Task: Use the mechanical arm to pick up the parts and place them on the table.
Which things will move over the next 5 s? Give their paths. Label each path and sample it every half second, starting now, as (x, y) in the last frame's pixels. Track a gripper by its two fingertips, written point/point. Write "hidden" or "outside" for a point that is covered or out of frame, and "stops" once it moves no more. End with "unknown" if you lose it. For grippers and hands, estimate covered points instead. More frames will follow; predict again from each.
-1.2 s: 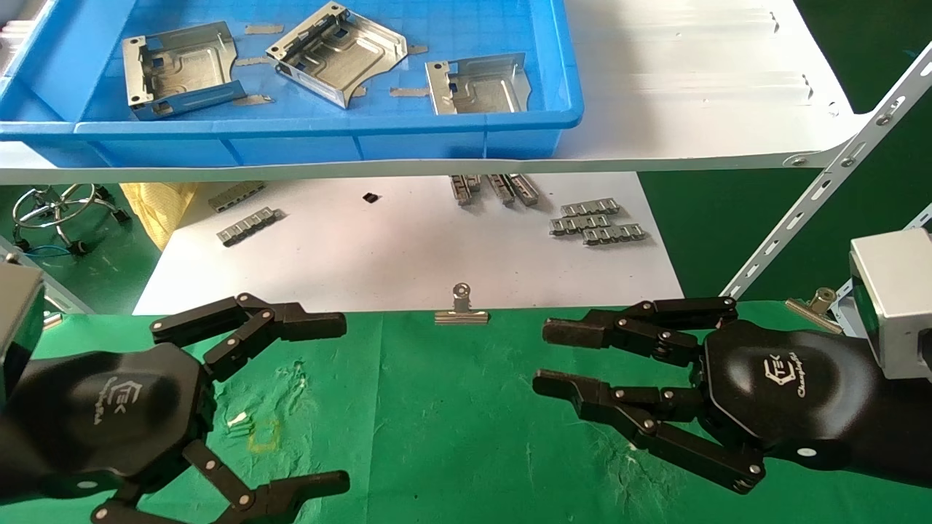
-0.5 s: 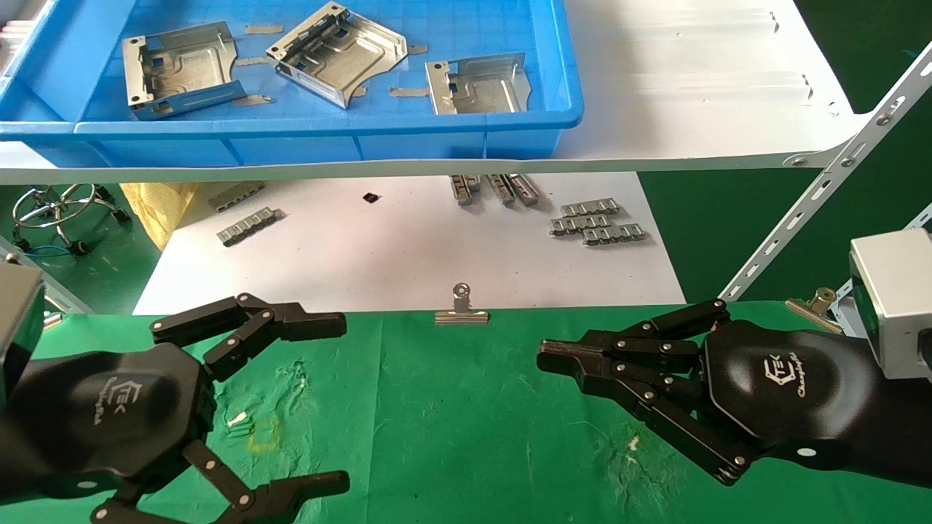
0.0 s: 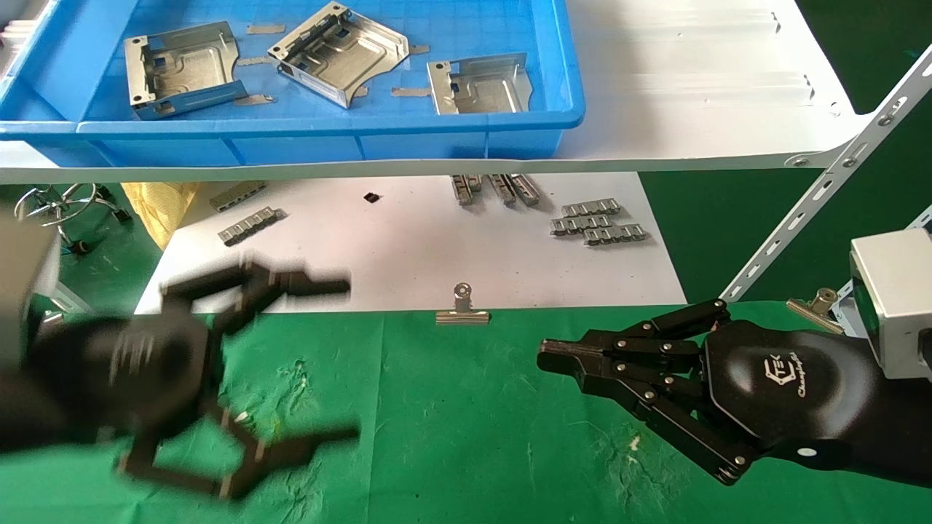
stamped metal bracket: (336, 54) (336, 54) (336, 54) (336, 54) (336, 53) (334, 48) (333, 36) (316, 85) (275, 226) (256, 311) (250, 360)
left gripper: (351, 287)/(358, 432) (367, 29)/(395, 23) outside (329, 24)/(345, 30) (322, 27)/(336, 38) (326, 24)/(333, 31) (335, 14)/(341, 23) (340, 50)/(344, 61) (337, 154)/(336, 170) (325, 234)/(322, 252) (305, 299)/(302, 315)
right gripper: (540, 348)/(537, 360) (540, 346)/(537, 358) (540, 348)/(537, 360) (540, 348)/(537, 360) (540, 347)/(537, 360) (544, 339)/(538, 371) (554, 319)/(540, 399) (562, 305)/(544, 420) (569, 300)/(550, 429) stops

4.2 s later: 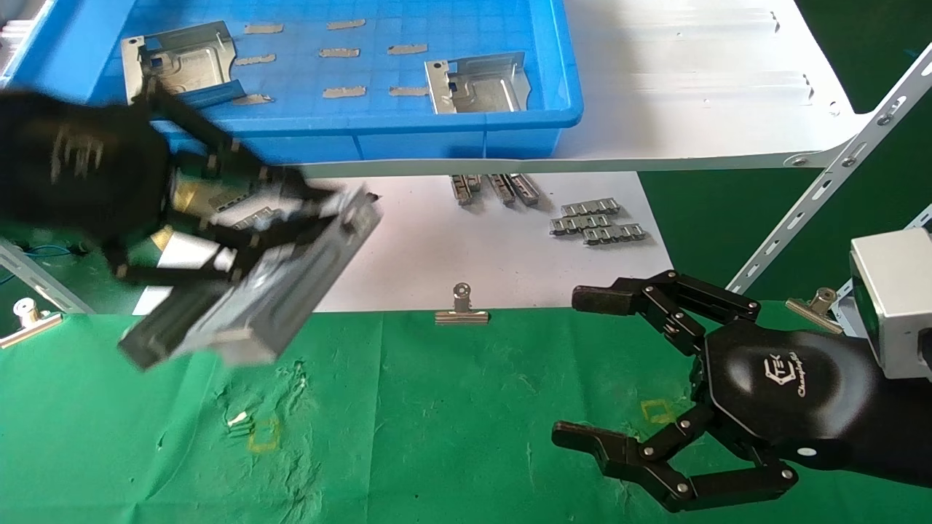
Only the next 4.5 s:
stamped metal bracket: (259, 282) (254, 331) (248, 379) (244, 418) (243, 443) (247, 437) stops
left gripper: (336, 195)/(333, 214) (317, 260)/(314, 277) (298, 325)/(295, 340) (286, 368)/(283, 382) (283, 387)/(282, 407) (295, 369)/(301, 425) (301, 351)/(312, 429) (306, 334)/(319, 427) (322, 329)/(332, 438) (337, 325)/(346, 448)

